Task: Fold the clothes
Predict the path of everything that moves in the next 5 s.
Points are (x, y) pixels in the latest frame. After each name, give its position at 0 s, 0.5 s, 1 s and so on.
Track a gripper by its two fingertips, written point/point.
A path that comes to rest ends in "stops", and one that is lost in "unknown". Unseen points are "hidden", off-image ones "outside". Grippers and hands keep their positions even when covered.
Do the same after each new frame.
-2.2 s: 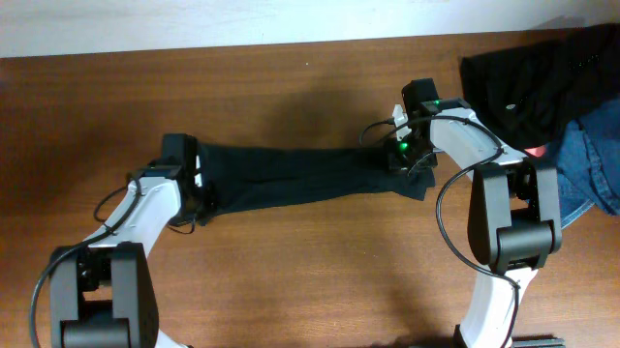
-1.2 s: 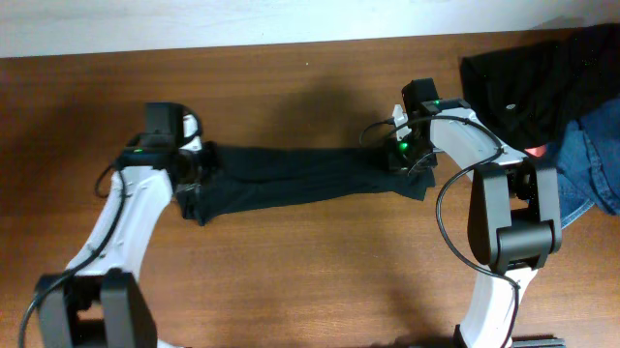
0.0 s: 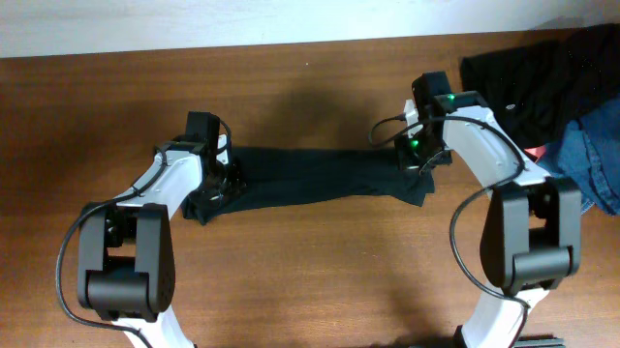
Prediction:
robot's right gripper: (408, 166)/(409, 166) (394, 154)/(394, 154) (397, 180)/(417, 178) (413, 176)/(433, 177) (417, 181)/(429, 183) (413, 183)/(425, 186) (419, 187)/(419, 188) (419, 172)/(423, 173) (423, 174)/(428, 175) (416, 177)/(432, 180) (414, 178)/(427, 181)

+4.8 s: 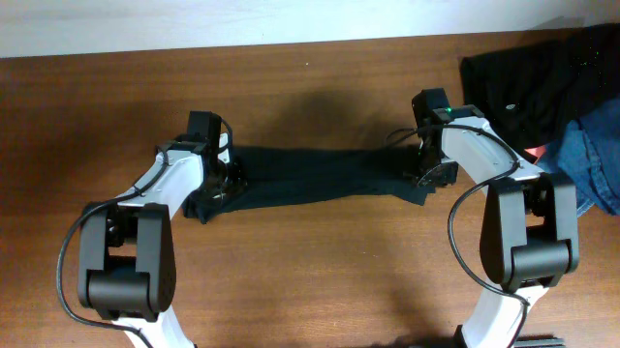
robot's left gripper: (239, 186)/(244, 184) (239, 186)/(245, 184) (237, 186)/(263, 176) stops

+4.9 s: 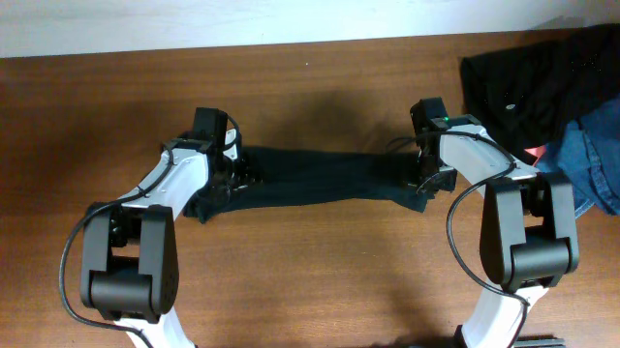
robot's left gripper: (237, 186)/(265, 176) (237, 186)/(265, 176) (240, 184)/(249, 180) (242, 182)/(242, 182) stops
robot's right gripper: (422, 189)/(423, 189) (425, 185)/(425, 185) (427, 183)/(427, 183) (429, 179)/(429, 179) (433, 174)/(433, 174) (437, 161)/(437, 161) (431, 164)/(444, 167) (426, 165)/(436, 167) (423, 172)/(434, 174) (428, 172)/(428, 172) (429, 165)/(429, 165)

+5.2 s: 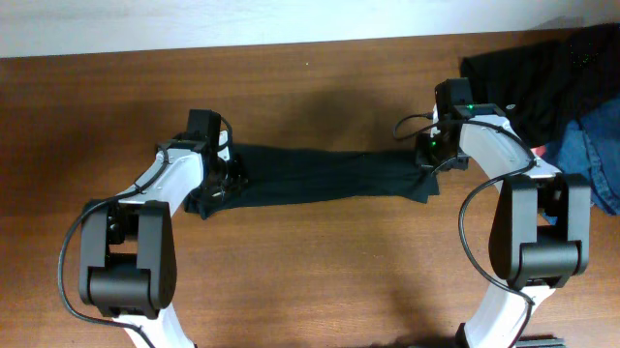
robot's left gripper: (241, 183)/(243, 182) (241, 183)/(244, 182) (241, 182)/(244, 182) (241, 182)/(244, 182) (241, 182)/(244, 182) (241, 182)/(244, 182) (241, 182)/(244, 182) (240, 183)/(253, 178) (239, 183)/(260, 175) (226, 191)/(251, 181) (190, 190)/(218, 181)
robot's right gripper: (429, 163)/(429, 163) (428, 155)/(428, 155) (426, 170)/(437, 171) (423, 178)/(431, 179) (426, 178)/(427, 178) (433, 168)/(434, 168) (432, 154)/(432, 154) (423, 151)/(437, 154) (401, 166)/(416, 167) (396, 169)/(414, 170) (393, 167)/(415, 169)

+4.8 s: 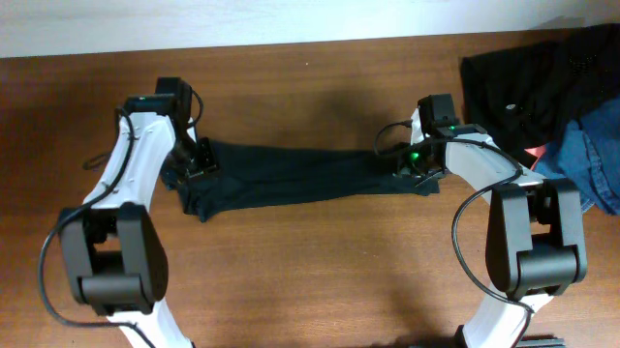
robot's left gripper: (187, 186)/(216, 175) (205, 206)/(218, 202) (193, 214)/(218, 207) (199, 219)/(212, 216) (196, 206)/(207, 202) (195, 211)/(207, 207) (195, 211)/(207, 207) (195, 209)/(207, 205) (197, 207)/(208, 203) (203, 202)/(203, 202) (195, 188)/(195, 188)

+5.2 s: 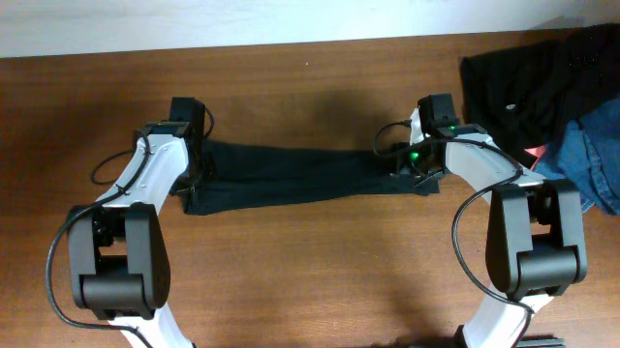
robot's left gripper: (194, 183)/(195, 183) (175, 174)/(208, 166) (177, 158)/(216, 146) (183, 161)/(222, 149) (176, 178)/(215, 165) (183, 173)/(219, 161) (202, 169)/(218, 163) (194, 184)/(224, 172) (180, 197)/(214, 181) (171, 205)/(209, 189) (185, 191)/(220, 180)
robot's right gripper: (390, 167)/(415, 169) (383, 165)/(417, 169) (379, 164)/(416, 167) (378, 157)/(417, 156) (352, 174)/(392, 168) (348, 177)/(387, 172) stops

